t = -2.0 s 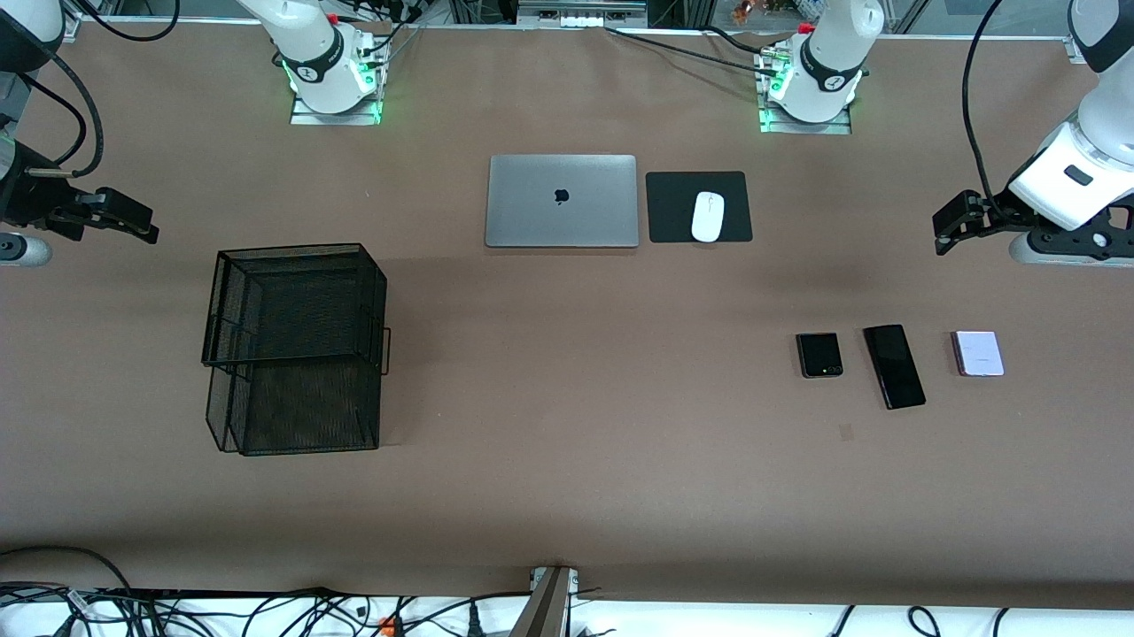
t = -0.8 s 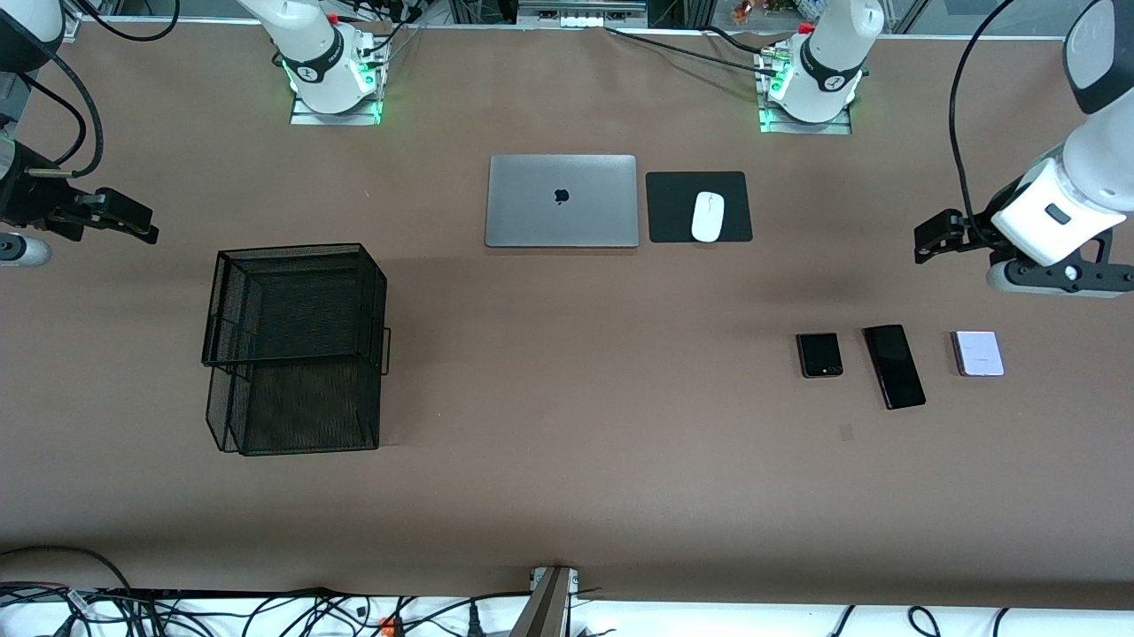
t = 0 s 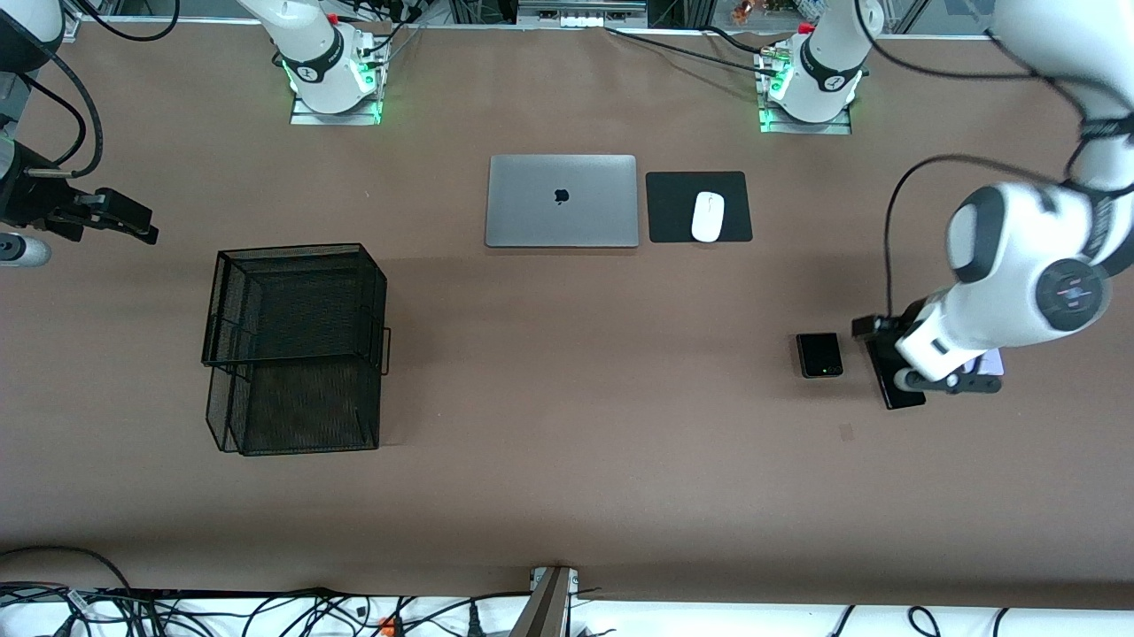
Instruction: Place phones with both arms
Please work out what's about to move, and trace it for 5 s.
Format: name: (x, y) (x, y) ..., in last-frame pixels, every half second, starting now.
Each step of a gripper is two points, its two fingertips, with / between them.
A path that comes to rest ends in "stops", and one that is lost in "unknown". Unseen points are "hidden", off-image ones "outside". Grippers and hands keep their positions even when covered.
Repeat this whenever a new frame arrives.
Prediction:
small black folded phone: (819, 354) (819, 354) (819, 354) (807, 355) (773, 360) hidden (528, 329) stops
robot's left gripper: (857, 333)/(911, 336) (815, 353)/(862, 356) (794, 353)/(839, 355) (796, 358)/(833, 359) (773, 359)/(816, 366) (623, 335)/(666, 343) (516, 326)/(554, 333) (504, 326)/(548, 335) (554, 330)/(602, 334) (700, 325)/(755, 329) (833, 350)/(889, 345)
robot's right gripper: (84, 235)/(152, 238) (84, 236)/(152, 238) (84, 236)/(153, 239) (84, 236)/(152, 239) (84, 237)/(152, 240) (84, 237)/(152, 240) (87, 241)/(155, 243) (103, 252)/(170, 254) (175, 280)/(240, 278) (321, 298)/(380, 302) (486, 292)/(537, 302)

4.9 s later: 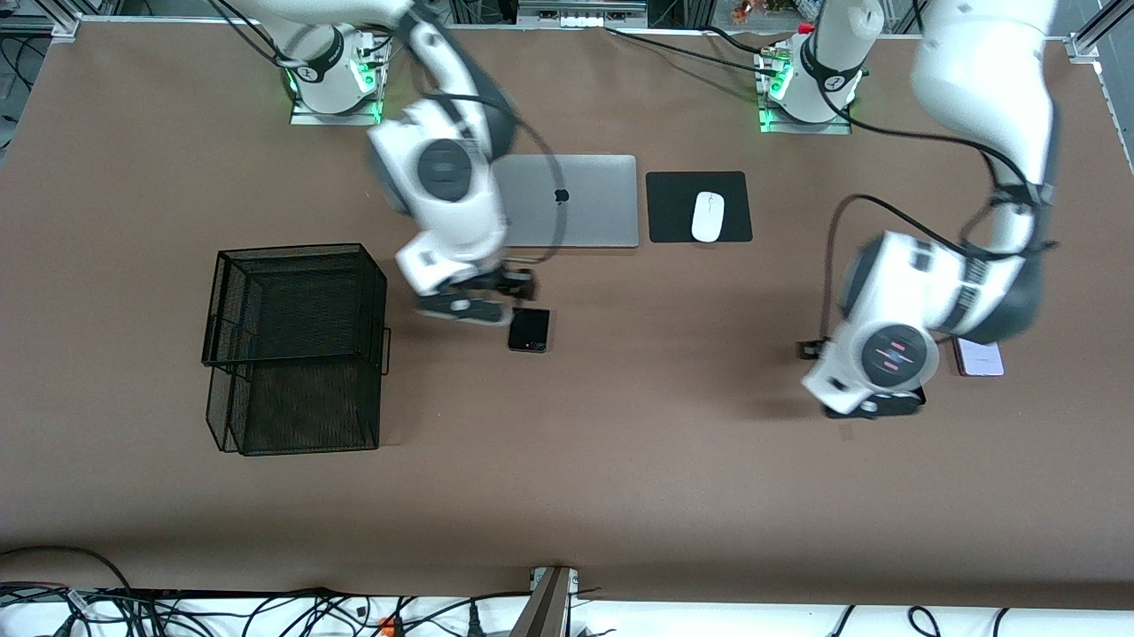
small black folded phone: (528, 329) (528, 329) (528, 329) (527, 328) (511, 313) (367, 297) (262, 290) (252, 295) stops
long black smartphone: (895, 366) (895, 366) (895, 366) (895, 366) (895, 366) (895, 366) (891, 360) (846, 350) (696, 331) (565, 324) (531, 329)
robot's left gripper: (815, 346)/(872, 342) (867, 372)/(917, 367) (868, 372)/(913, 365) (865, 364)/(910, 357) (865, 363)/(910, 356) (867, 363)/(911, 357) (870, 358)/(908, 353) (839, 344)/(879, 342) (675, 316)/(713, 324) (534, 312)/(570, 319) (509, 319)/(545, 325)
robot's right gripper: (462, 293)/(514, 303) (519, 309)/(566, 319) (507, 331)/(551, 340) (513, 334)/(549, 340) (491, 317)/(532, 326) (337, 301)/(384, 307) (233, 293)/(277, 294) (228, 301)/(270, 304) (202, 307)/(255, 308) (170, 293)/(228, 295) (172, 293)/(230, 296)

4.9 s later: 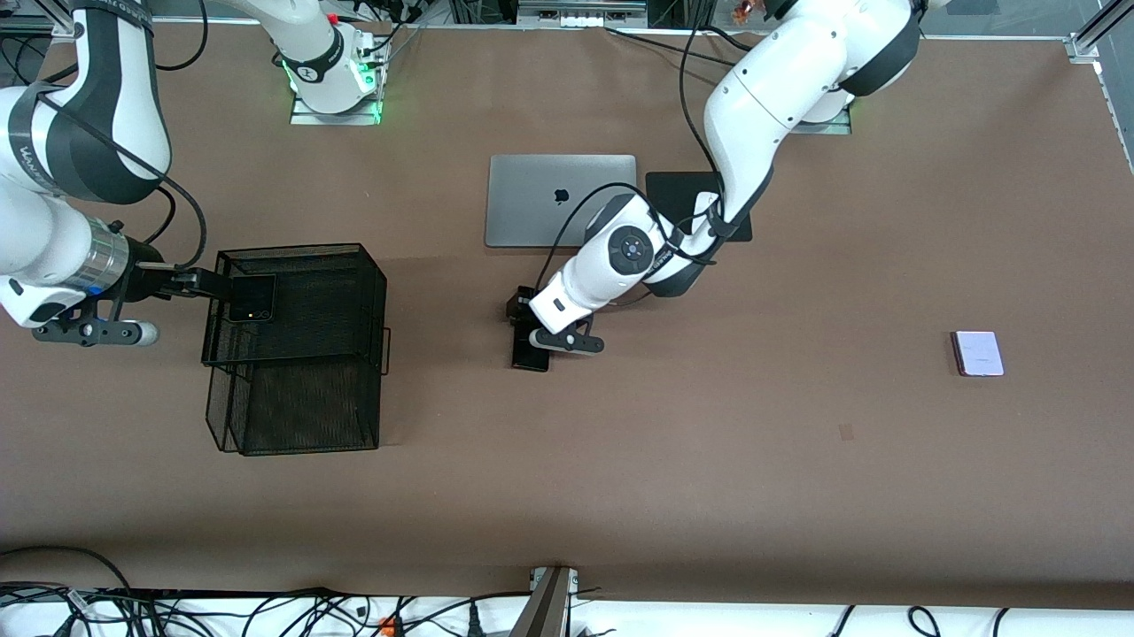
long black smartphone: (532, 329) (528, 331) (528, 331) (528, 331) (528, 331) (528, 331) (523, 326) (408, 289) (329, 281) (323, 291) (324, 295)
lavender folded phone: (978, 354) (978, 354) hidden hidden (978, 354) (978, 354) (978, 354) (978, 354) (978, 354) (971, 350) (861, 341)
robot's left gripper: (512, 319)/(546, 325) (527, 331)/(571, 337) (643, 331)/(695, 331) (810, 342)/(866, 333) (936, 356)/(990, 351) (956, 356)/(1004, 358) (949, 353)/(996, 358) (957, 352)/(1005, 360) (957, 349)/(998, 356) (944, 341)/(984, 351) (868, 343)/(905, 359)
robot's right gripper: (172, 293)/(229, 296) (176, 294)/(234, 297) (277, 299)/(335, 306) (448, 305)/(500, 314) (500, 323)/(546, 329) (506, 334)/(547, 339) (509, 329)/(547, 333) (400, 289)/(446, 293) (296, 286)/(338, 284) (304, 300)/(345, 298) (265, 303)/(318, 302)

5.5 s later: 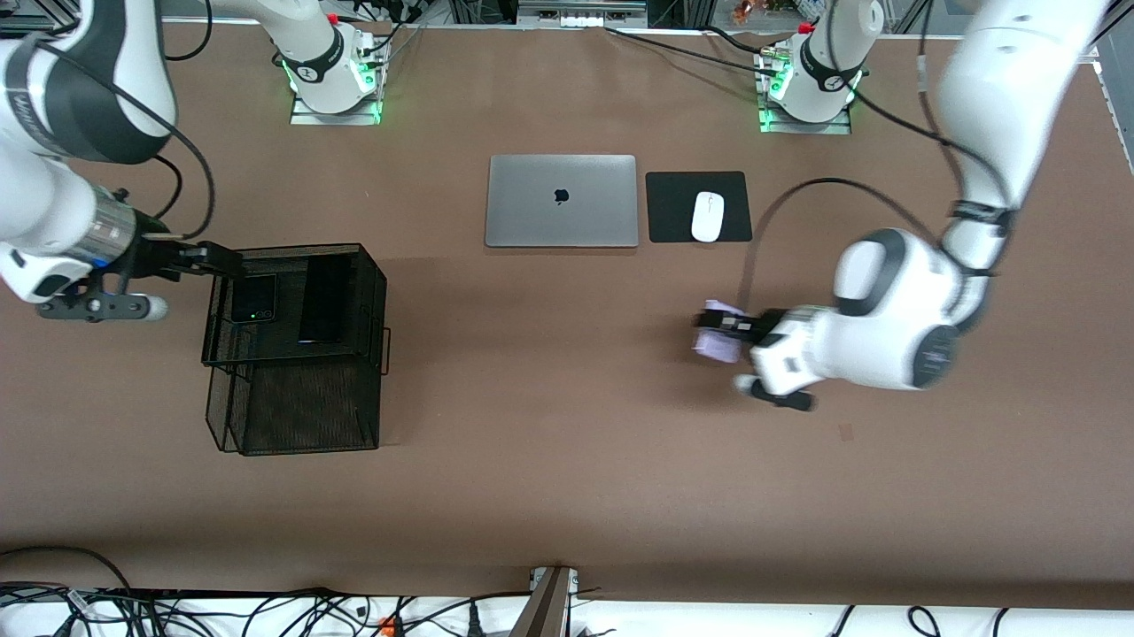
lavender folded phone: (719, 331) (571, 330) (546, 338) (540, 340) (540, 340) (540, 340) (540, 340) (540, 340) (540, 338) (506, 327) (299, 363)
robot's left gripper: (702, 320)/(738, 333) (541, 322)/(579, 328) (520, 332)/(561, 338) (556, 333)/(602, 340) (688, 338)/(745, 342) (857, 314)/(926, 320) (939, 268)/(1011, 266) (939, 237)/(1009, 238) stops
robot's right gripper: (183, 275)/(242, 276) (171, 273)/(231, 274) (171, 273)/(231, 274) (201, 275)/(260, 275) (324, 280)/(381, 288) (467, 290)/(519, 303) (516, 318)/(562, 329) (518, 329)/(562, 339) (521, 333)/(559, 341) (483, 318)/(530, 326) (265, 357)/(319, 359)

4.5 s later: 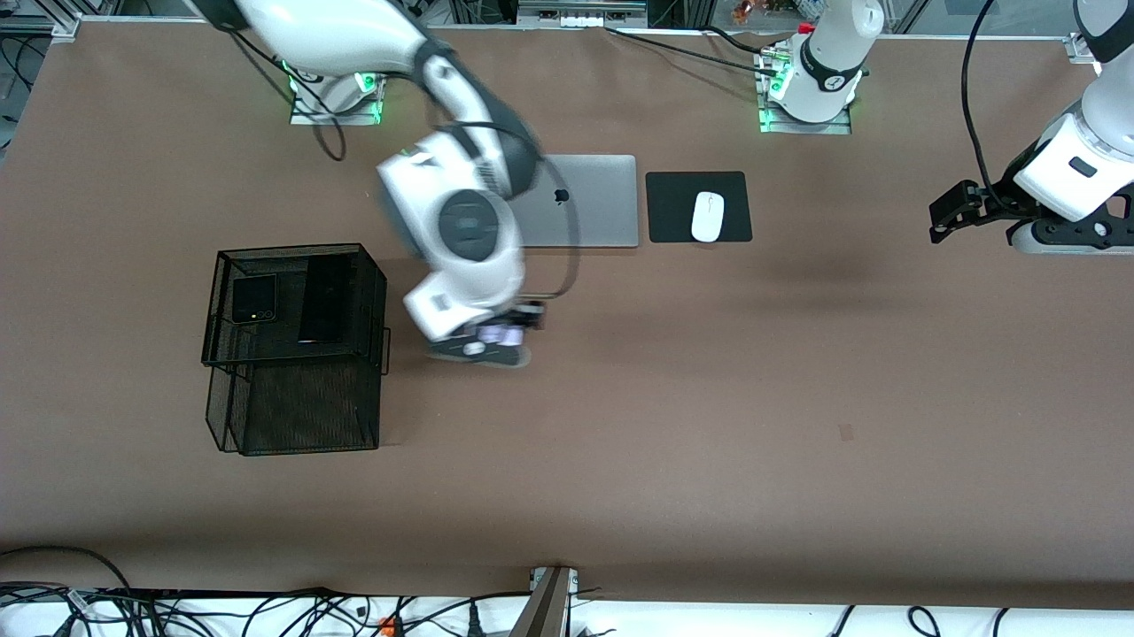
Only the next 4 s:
lavender folded phone: (503, 326) (282, 366) (263, 412) (296, 407) (305, 405) stops
robot's right gripper: (470, 319)/(518, 327) (253, 361)/(307, 362) (245, 409)/(292, 410) (283, 402)/(326, 403) (246, 404)/(297, 407) (140, 316)/(203, 325) (87, 228)/(152, 241) (74, 202)/(143, 212) (81, 201)/(149, 209)

